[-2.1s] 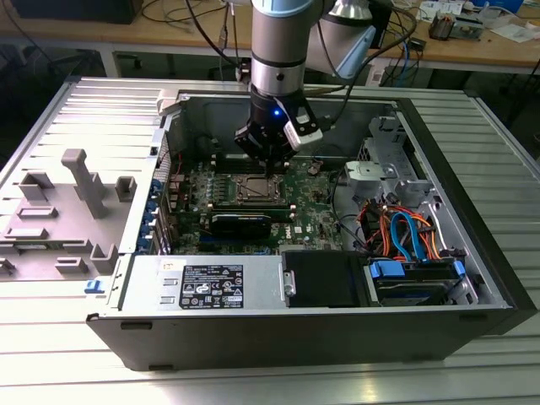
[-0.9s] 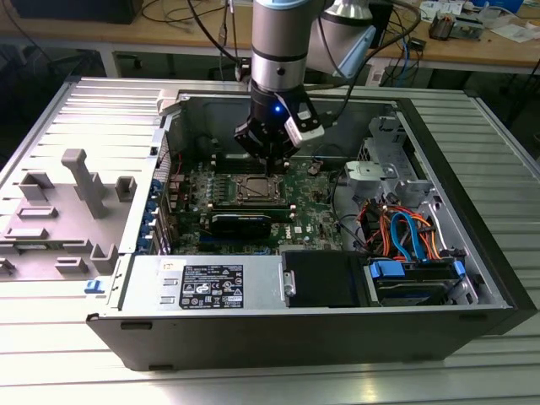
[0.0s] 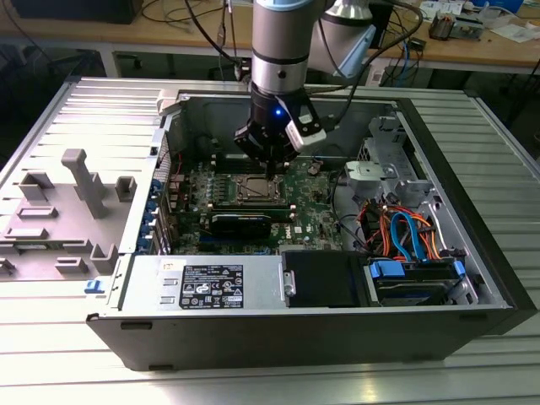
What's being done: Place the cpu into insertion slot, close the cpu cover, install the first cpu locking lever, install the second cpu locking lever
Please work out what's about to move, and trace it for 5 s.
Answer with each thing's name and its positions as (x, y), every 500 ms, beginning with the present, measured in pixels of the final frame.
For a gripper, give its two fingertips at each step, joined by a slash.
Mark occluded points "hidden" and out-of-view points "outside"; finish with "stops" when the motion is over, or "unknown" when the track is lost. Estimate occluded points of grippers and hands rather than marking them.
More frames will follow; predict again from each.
gripper: (271, 176)/(270, 176) (271, 181)/(271, 181) (271, 183)/(271, 183) (266, 184)/(266, 184) (264, 187)/(264, 187) (263, 187)/(262, 187) (262, 188)/(261, 188) (259, 188)/(258, 188) (257, 189)/(256, 189) (251, 190)/(250, 190) (245, 190)/(244, 190)

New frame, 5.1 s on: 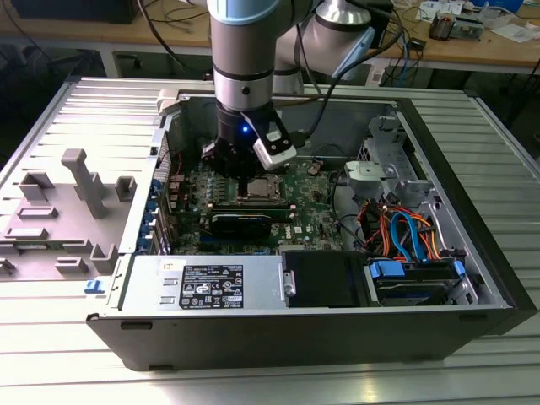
gripper: (244, 190)/(244, 191) (242, 194)/(242, 194) (241, 195)/(240, 195) (240, 197)/(240, 197) (239, 196)/(239, 196) (238, 197)/(238, 197) stops

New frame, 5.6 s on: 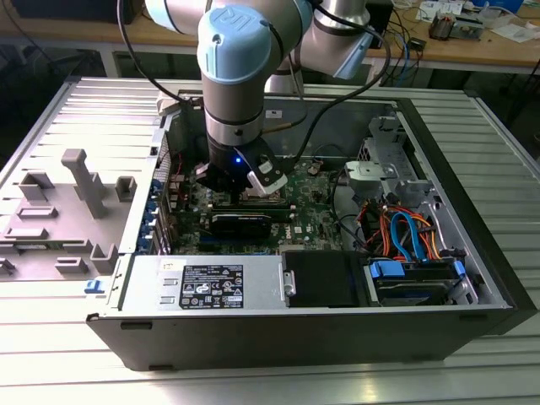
gripper: (236, 199)/(235, 199) (236, 197)/(235, 198) (235, 198)/(235, 198) (236, 198)/(235, 198) (235, 196)/(235, 196) (235, 189)/(235, 189) (235, 181)/(235, 181) (240, 179)/(240, 179) (252, 182)/(252, 182) (252, 184)/(252, 184) (249, 187)/(249, 187)

